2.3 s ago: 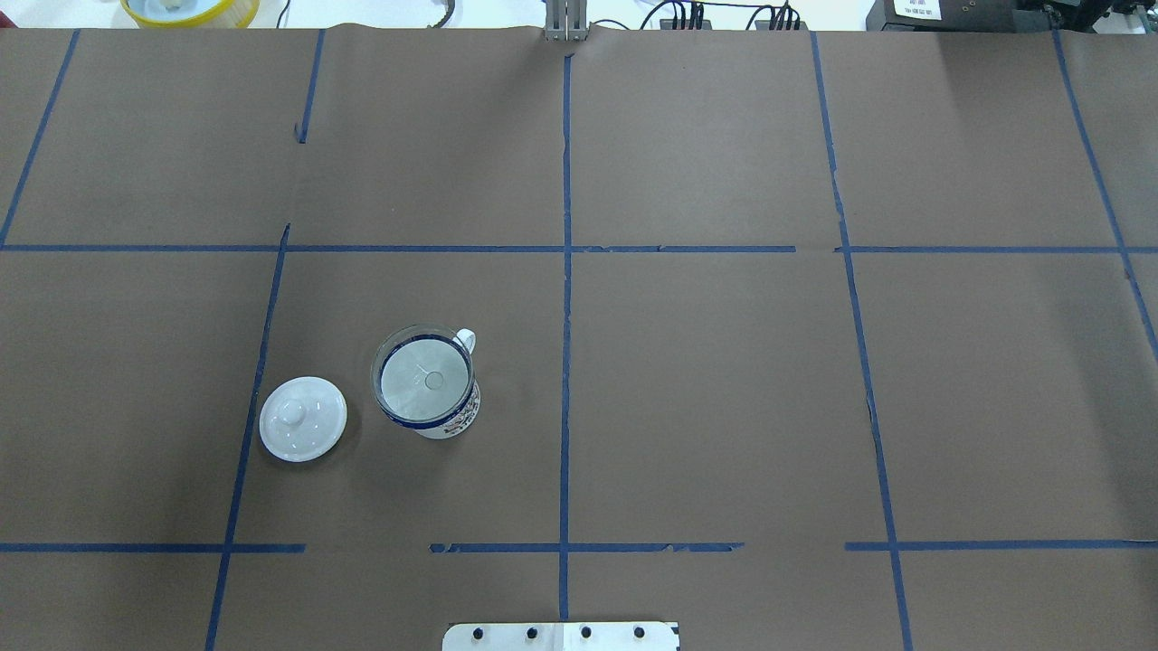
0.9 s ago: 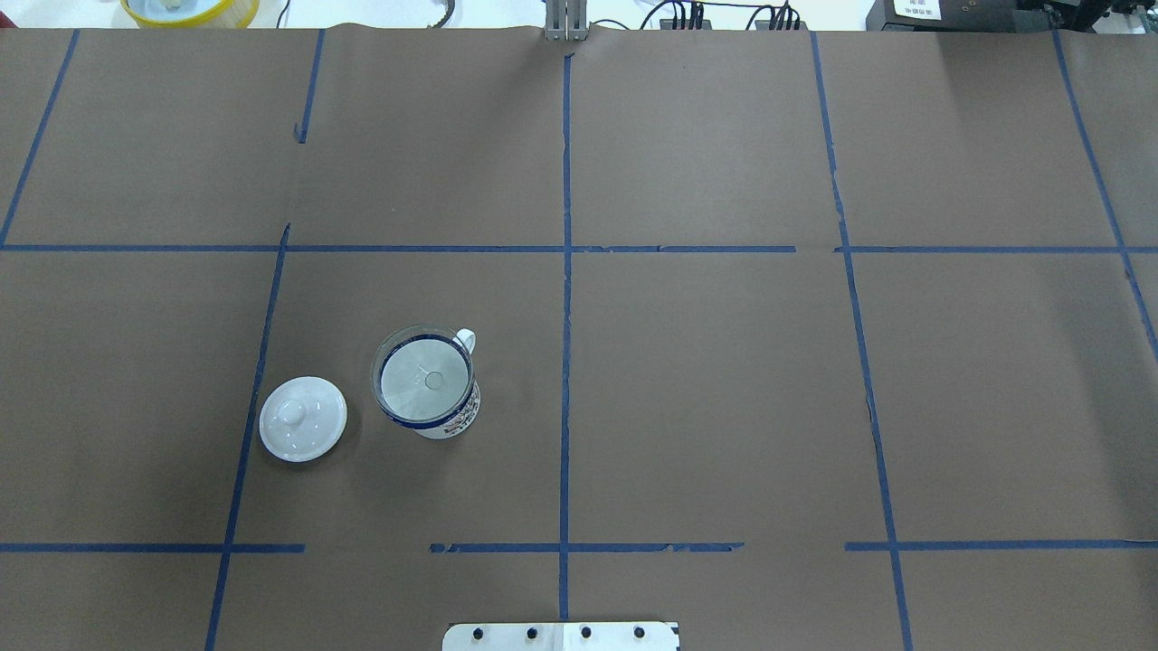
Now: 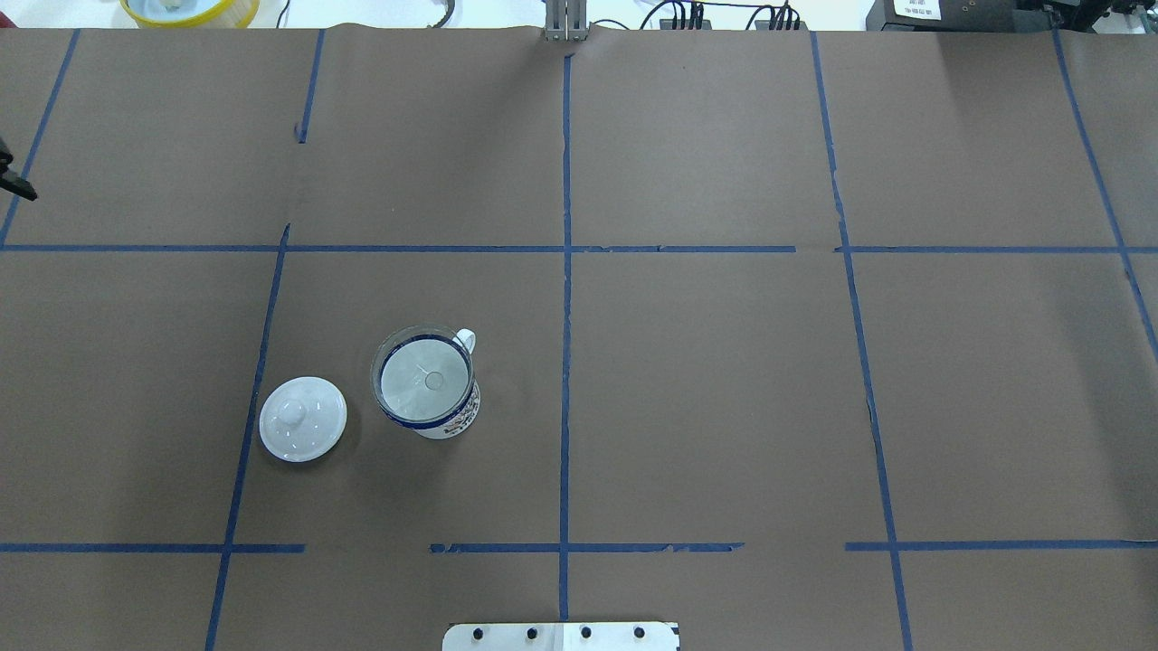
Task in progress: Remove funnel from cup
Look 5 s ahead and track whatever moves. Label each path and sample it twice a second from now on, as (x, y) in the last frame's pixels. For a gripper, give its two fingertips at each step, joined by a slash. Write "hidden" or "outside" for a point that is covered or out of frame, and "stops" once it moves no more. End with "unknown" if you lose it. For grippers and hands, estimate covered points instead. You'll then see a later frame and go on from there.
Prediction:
clear glass funnel: (425, 374) (425, 374) (425, 374) (425, 374) (425, 374) (421, 355) (418, 335) (412, 302) (396, 190) (395, 170) (393, 150)
robot's left gripper: outside/(38, 197) (219, 294)/(276, 227) (356, 339)/(397, 272) (406, 361)/(442, 298) (427, 370)/(459, 314) (441, 367)/(460, 333) (457, 338)/(459, 334) (439, 261)/(442, 257) (423, 148)/(425, 144) (412, 106)/(414, 102) (398, 106)/(399, 102)

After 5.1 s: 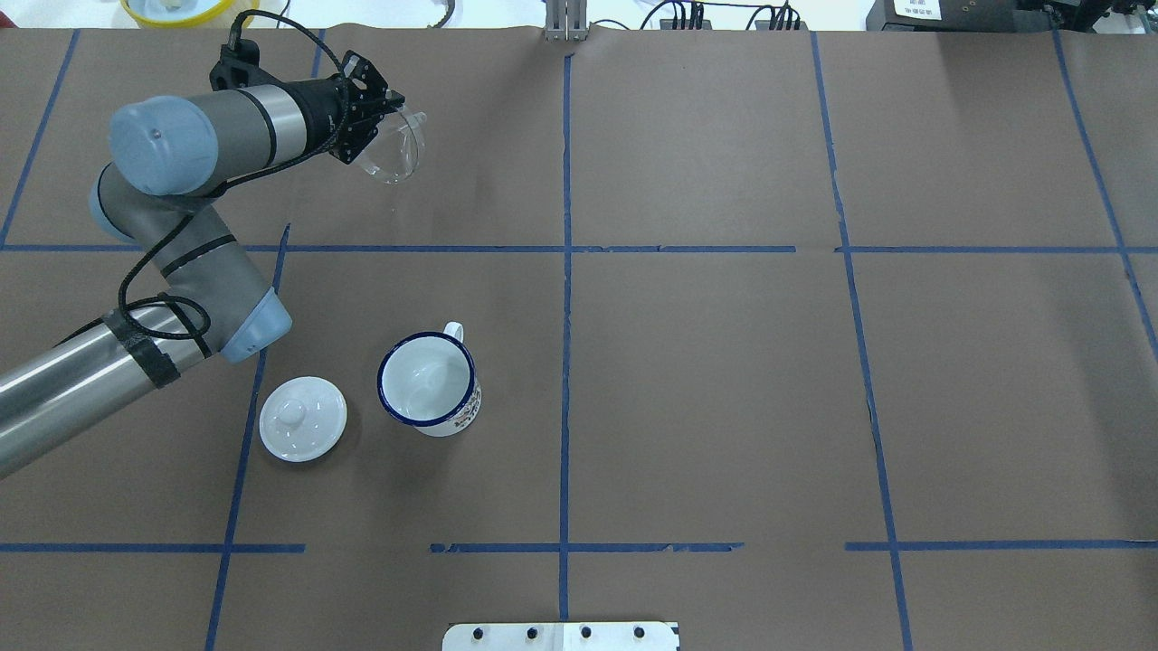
clear glass funnel: (393, 145) (394, 168) (389, 186) stops
robot's left gripper: (399, 106)/(400, 102) (401, 130)/(402, 126) (392, 151)/(392, 147) (392, 156)/(393, 153) (391, 165)/(398, 131) (376, 201)/(399, 140) (284, 315)/(332, 260) (257, 415)/(315, 366) (252, 436)/(310, 390) (266, 438)/(316, 397) (275, 434)/(311, 404)

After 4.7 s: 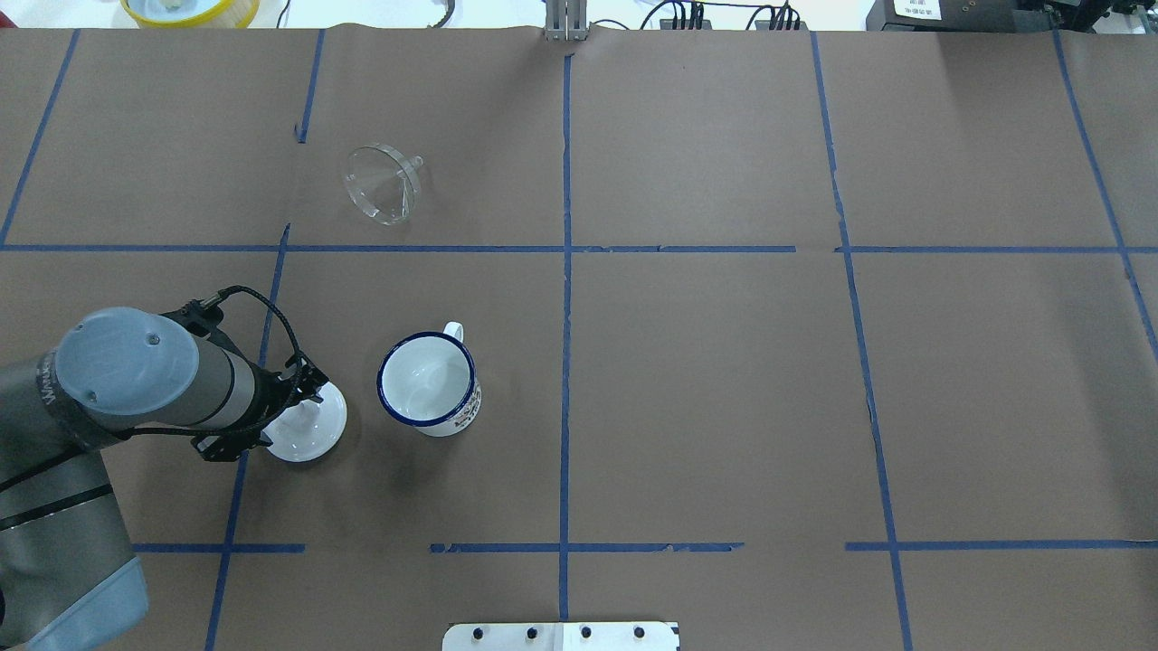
white round lid: (302, 418) (302, 417) (300, 409) (326, 408) (359, 403) (399, 393) (416, 388) (427, 385) stops
robot's left gripper: (268, 438)/(315, 399) (277, 432)/(310, 404) (283, 417)/(305, 399) (269, 415)/(294, 394) (341, 409)/(366, 387) (383, 399)/(406, 378) (401, 393)/(424, 373) (411, 389)/(434, 368) stops

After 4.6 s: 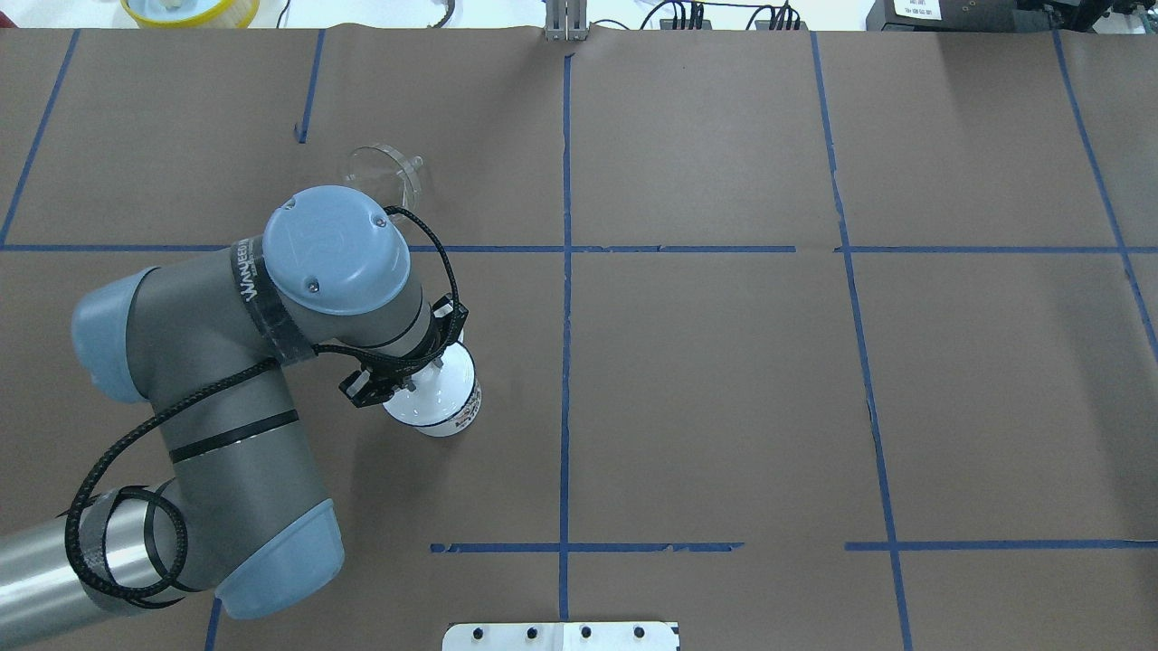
robot's left gripper: (410, 383)/(433, 364) (409, 381)/(431, 361) (406, 383)/(432, 360) (369, 365)/(436, 320) (184, 235)/(269, 211) outside outside outside stops

